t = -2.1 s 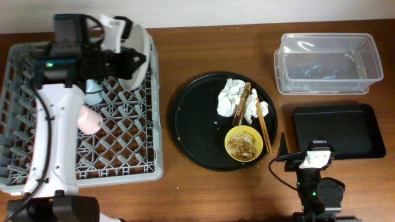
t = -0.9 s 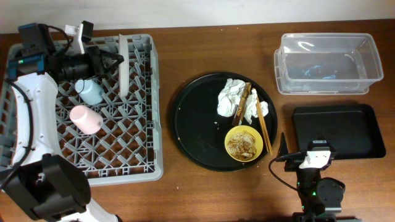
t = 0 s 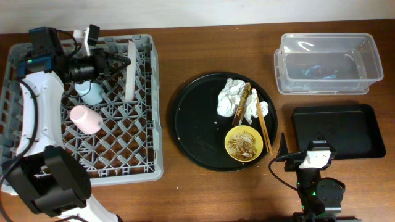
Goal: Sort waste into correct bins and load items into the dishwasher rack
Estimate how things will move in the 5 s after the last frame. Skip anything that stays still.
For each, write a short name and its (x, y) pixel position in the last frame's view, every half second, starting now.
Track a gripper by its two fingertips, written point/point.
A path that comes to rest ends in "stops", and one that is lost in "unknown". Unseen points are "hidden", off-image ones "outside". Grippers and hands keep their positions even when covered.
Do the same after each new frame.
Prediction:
white plate: (130, 71) (128, 76) (129, 80) (131, 85) (132, 88) stops
robot's left gripper: (129, 61)/(129, 61) (126, 65)/(126, 64) (106, 67)/(123, 57) (43, 108)/(71, 82) (29, 123)/(54, 91) stops
robot's right gripper: (284, 134)/(317, 133) (284, 134)/(317, 133) (284, 134)/(317, 133) (284, 134)/(317, 133) (284, 134)/(317, 133) (244, 172)/(264, 142) (299, 156)/(324, 129) (290, 81)/(324, 77) (255, 81)/(283, 84) (247, 94)/(264, 98) (246, 107)/(255, 109)

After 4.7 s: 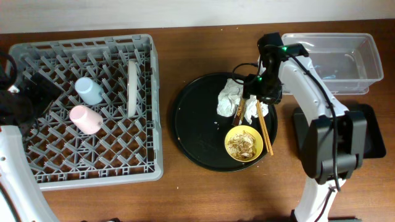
small crumpled white napkin: (255, 107) (255, 109) (251, 108) (242, 95) (255, 70) (314, 56) (307, 64) stops
large crumpled white napkin: (231, 97) (230, 97) (227, 98) (221, 99) stops
brown and gold wrapper: (242, 104) (242, 104) (240, 104) (236, 104) (236, 104) (236, 104) (236, 104) (236, 104) (236, 104) (236, 104) (228, 92)
wooden chopstick: (262, 121) (261, 121) (258, 121) (251, 121) stops
robot's right gripper: (245, 99)/(263, 102) (240, 108)/(250, 109) (243, 114)/(243, 114) (234, 99)/(234, 99) (252, 56)/(252, 56) (316, 31)/(325, 37) (269, 44)/(290, 51) (224, 85)/(240, 83) (231, 110)/(241, 109) (234, 113)/(235, 113) (227, 90)/(227, 90)

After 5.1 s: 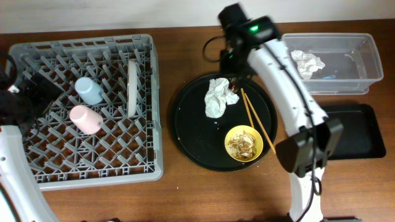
large crumpled white napkin: (220, 97) (220, 97) (220, 97) (220, 97) (220, 98) (219, 98) (290, 60) (325, 61) (325, 71) stops
brown and gold wrapper: (235, 76) (274, 73) (314, 70) (320, 74) (321, 75) (321, 75) (321, 75) hidden hidden hidden hidden
robot's right gripper: (235, 72)/(235, 72) (318, 39)/(318, 39) (300, 28)/(317, 42) (215, 74)/(234, 71) (214, 97)/(229, 95) (220, 102)/(220, 102) (293, 31)/(293, 31) (327, 37)/(352, 54) (336, 38)/(366, 54) (310, 42)/(338, 56) (320, 45)/(352, 59)

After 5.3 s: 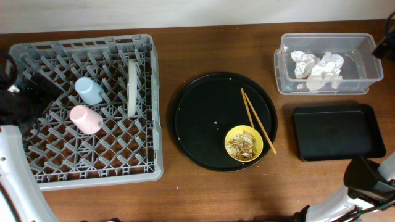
yellow bowl: (244, 144) (244, 144) (244, 144) (244, 144) (243, 144) (242, 132) (251, 112) (313, 90) (338, 112) (334, 126) (339, 119)
food scraps: (242, 146) (242, 146) (242, 146) (242, 146) (242, 146) (241, 134) (250, 114) (311, 91) (338, 115) (338, 131) (343, 125)
robot's right gripper: (378, 48)/outside (287, 65)/(310, 76) (203, 114)/(235, 108) (206, 142)/(224, 137) (216, 153)/(230, 151) (222, 151)/(223, 151) (228, 112)/(228, 111) (303, 81)/(304, 81) (322, 105)/(323, 105) (335, 110)/(335, 110) (342, 104)/(342, 104)

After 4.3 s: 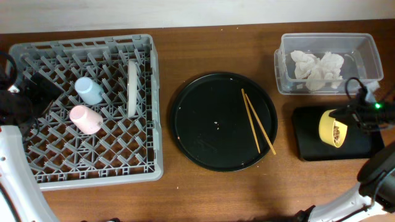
yellow bowl: (333, 128) (337, 121) (341, 115) (343, 111) (341, 113) (338, 115) (337, 115) (336, 115) (337, 115) (306, 112) (266, 109)
food scraps: (336, 133) (341, 127) (345, 123) (343, 123) (343, 131) (343, 137) (341, 138) stops
robot's right gripper: (330, 114)/(330, 114) (337, 105)/(337, 105) (345, 104)/(345, 104) (345, 99)/(345, 99) (349, 104)/(349, 104) (346, 105)/(346, 105) (346, 104)/(346, 104) (349, 103)/(349, 103) (349, 104)/(349, 104) (351, 103)/(351, 103) (259, 106)/(259, 106)

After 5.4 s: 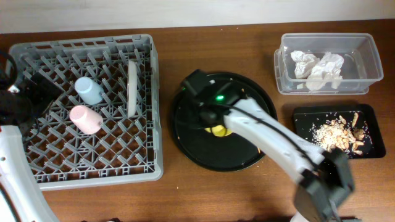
yellow bowl: (219, 119) (209, 121) stops
robot's left gripper: (29, 124)/(54, 92) (29, 124)/(54, 92) (29, 124)/(54, 92) (29, 115)/(52, 82) (117, 96)/(141, 75) (222, 117)/(248, 121) (259, 108)/(276, 112) (254, 126)/(275, 124) (260, 130)/(279, 125) (261, 130)/(277, 126) (262, 133)/(271, 130)
robot's right gripper: (202, 119)/(202, 119) (192, 129)/(206, 128) (297, 74)/(330, 90) (347, 79)/(376, 102) stops

